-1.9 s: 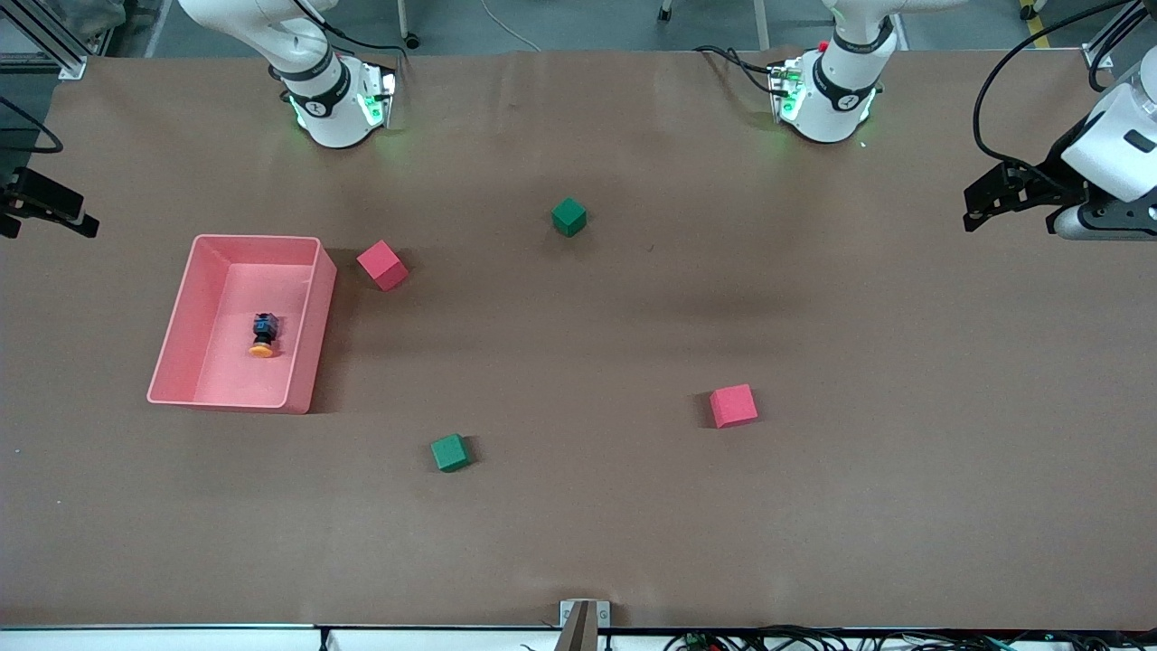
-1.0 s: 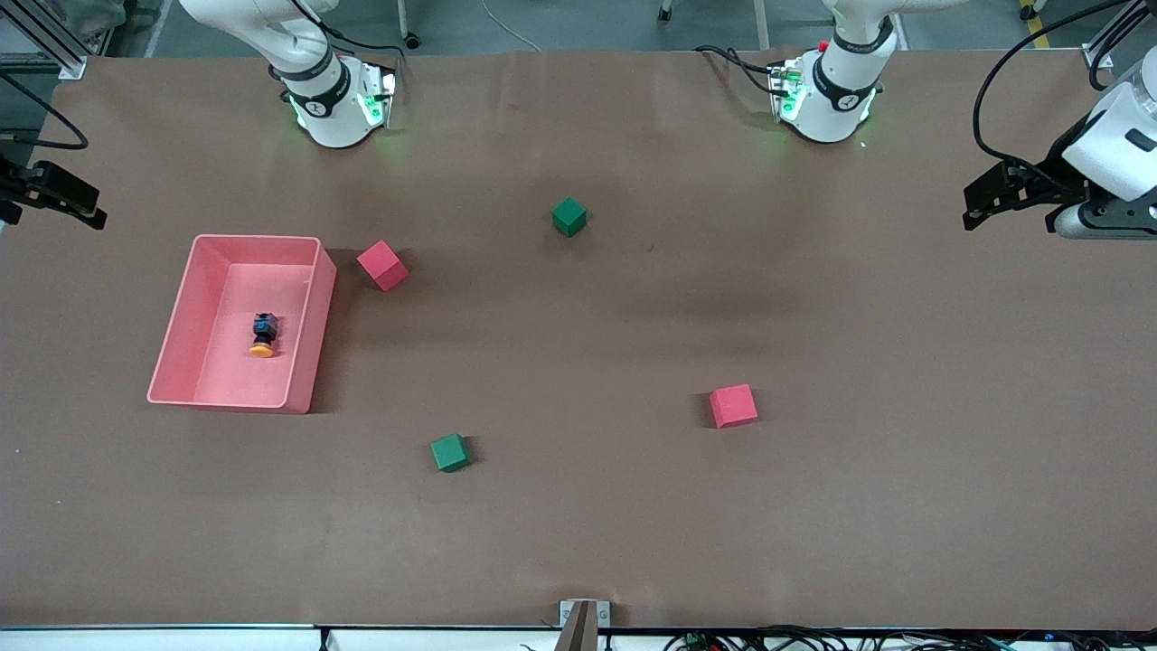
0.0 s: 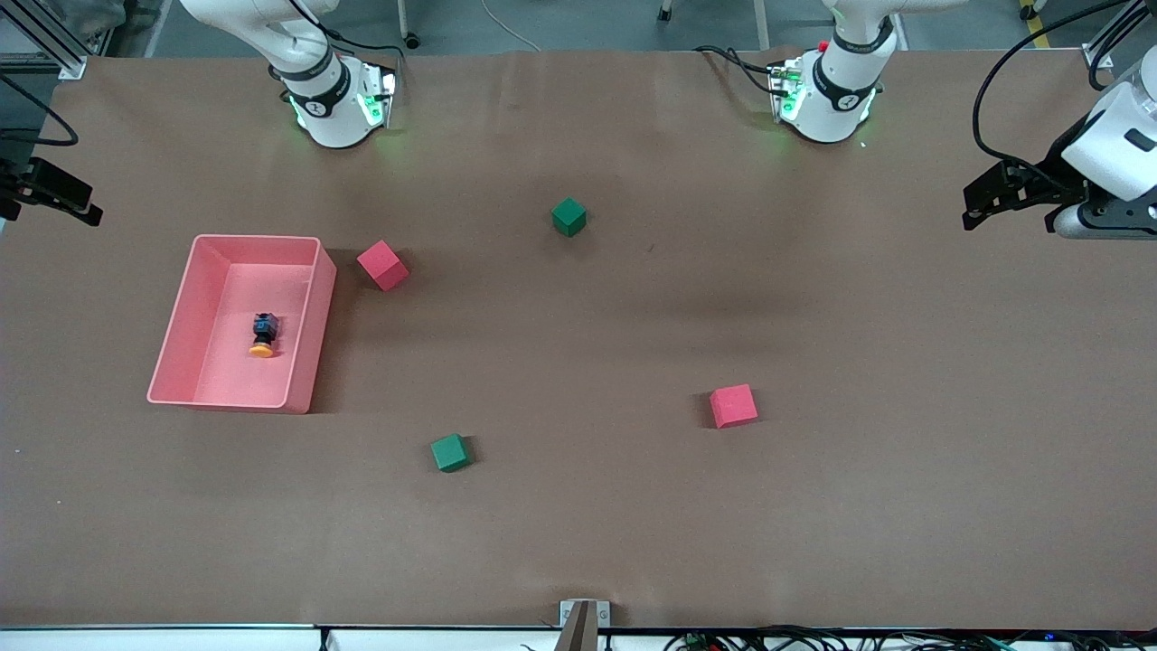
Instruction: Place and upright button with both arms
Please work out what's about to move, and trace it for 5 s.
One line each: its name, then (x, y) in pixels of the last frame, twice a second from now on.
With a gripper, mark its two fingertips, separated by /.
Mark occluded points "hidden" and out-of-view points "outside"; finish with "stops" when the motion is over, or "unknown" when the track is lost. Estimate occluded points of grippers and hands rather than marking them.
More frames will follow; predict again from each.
black push button with orange cap: (264, 335) (264, 335) (264, 335) (264, 335) (264, 335) (264, 335) (264, 335) (264, 335) (264, 335) (247, 333) (218, 320)
robot's right gripper: (20, 213)/(96, 218) (15, 207)/(92, 212) (23, 203)/(96, 209) (86, 249)/(146, 256) (175, 297)/(225, 303) (209, 326)/(256, 327) (237, 340)/(281, 340) (239, 343)/(280, 343) (255, 349)/(272, 349) (251, 349)/(255, 349) (223, 337)/(227, 336)

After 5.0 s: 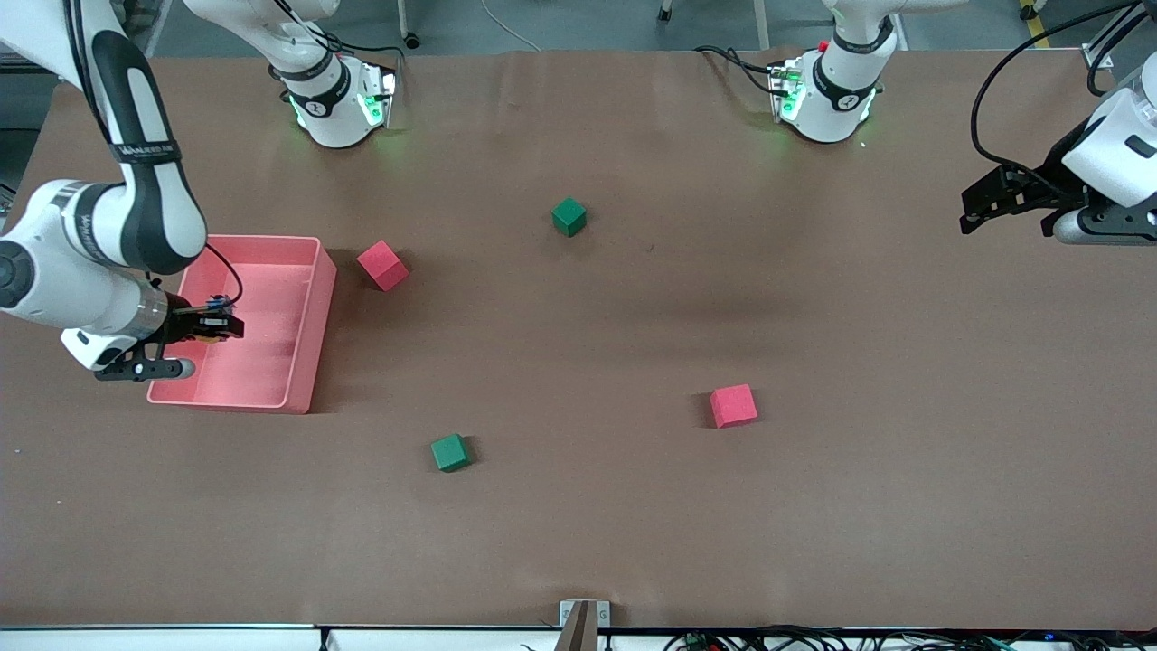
black push button with orange cap: (215, 318) (340, 314) (464, 311) (535, 317) (558, 325) stops
robot's left gripper: (965, 229)/(1040, 231) (966, 229)/(1041, 231) (968, 229)/(1042, 231) (969, 232)/(1044, 234) (962, 246)/(1035, 249) (917, 276)/(987, 277) (877, 303)/(942, 307) (787, 323)/(846, 332) (682, 331)/(737, 339) (606, 337)/(657, 340) (565, 337)/(614, 338)
robot's right gripper: (223, 336)/(227, 335) (326, 327)/(331, 327) (472, 316)/(477, 317) (538, 321)/(542, 321) (562, 326)/(568, 325) (540, 347)/(569, 340) (528, 371)/(576, 361) (458, 375)/(518, 371) (316, 350)/(387, 360) (127, 299)/(205, 302) (54, 234)/(130, 244)

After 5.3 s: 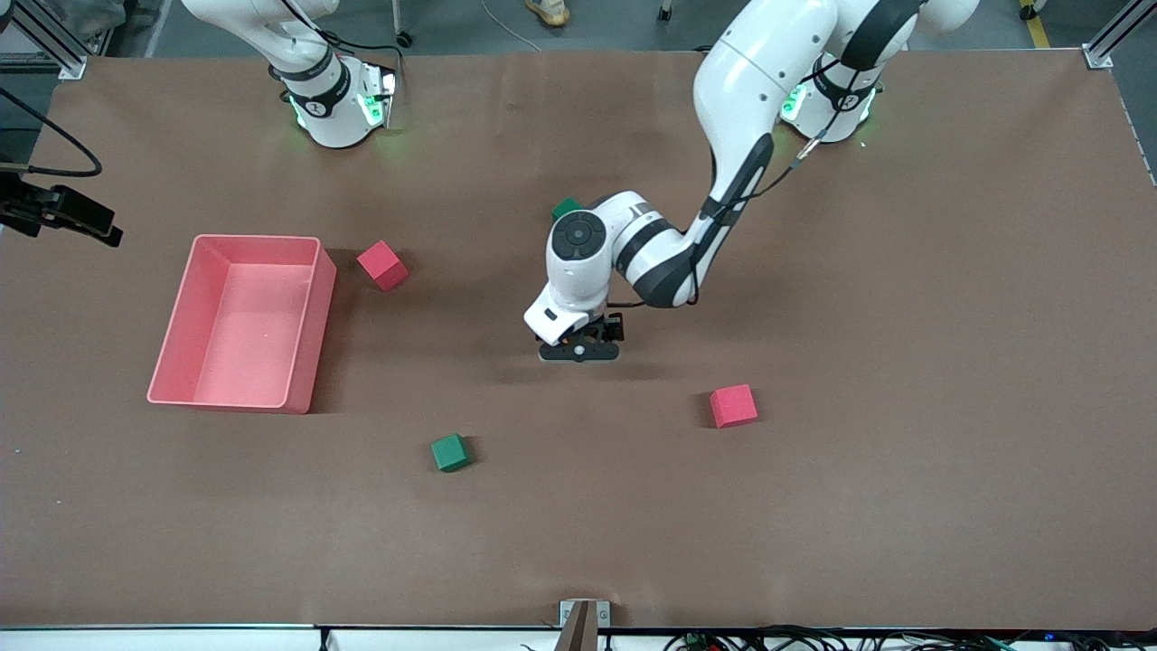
robot's left gripper: (553, 343)/(601, 343) (541, 346)/(588, 346) (533, 338)/(579, 338) (537, 339)/(576, 339) (545, 340)/(571, 340) (550, 345)/(566, 342) (617, 346)/(635, 339) (704, 337)/(722, 326) (834, 311)/(849, 296) (931, 323)/(944, 307) (985, 348)/(992, 330)
robot's right gripper: (40, 229)/(115, 239) (50, 243)/(123, 248) (39, 231)/(114, 233) (33, 222)/(112, 221) (50, 226)/(130, 223) (19, 222)/(96, 224) (15, 222)/(90, 224) (7, 214)/(84, 215) (5, 214)/(81, 215) outside/(76, 214) outside/(72, 213)

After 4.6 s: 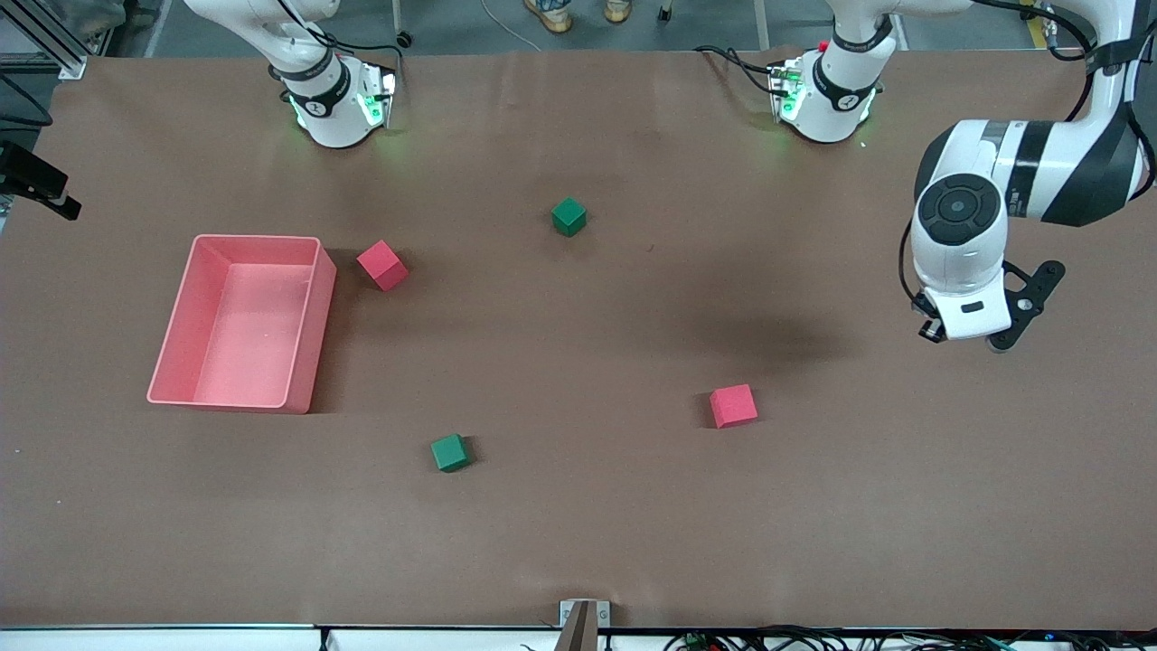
black push button with orange cap: hidden (983, 360) (1008, 358) (1017, 353) (1004, 352) (999, 353) (997, 353) (996, 353) hidden hidden hidden
robot's left gripper: (951, 329)/(962, 312) (989, 357)/(994, 339) (1028, 372)/(1030, 355) (1030, 364)/(1031, 347) (1022, 363)/(1024, 346) (1017, 365)/(1018, 348) (1005, 376)/(1010, 332) (1013, 376)/(1018, 330) (1041, 381)/(1046, 332) (1057, 394)/(1071, 341) (1025, 413)/(1047, 357)

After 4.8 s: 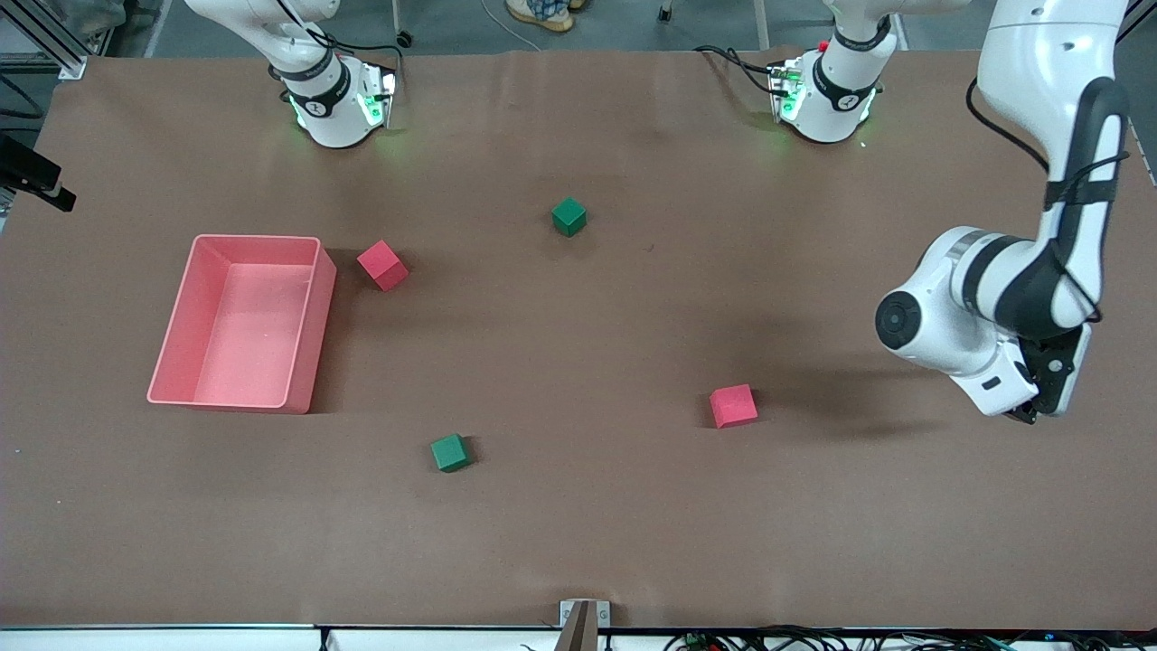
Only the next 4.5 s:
robot's left gripper: (1049, 407)/(1067, 351) (998, 406)/(1033, 353) (959, 349)/(1012, 309) (962, 315)/(1022, 291) (976, 291)/(1044, 281) (969, 241)/(1042, 238) (948, 215)/(1019, 213) stops
robot's right gripper: outside/(70, 205) outside/(67, 206) (4, 219)/(79, 219) (19, 227)/(92, 227) (20, 226)/(93, 226) (24, 226)/(96, 227) (22, 226)/(94, 227) (15, 224)/(88, 225) (3, 220)/(75, 222) outside/(73, 222)

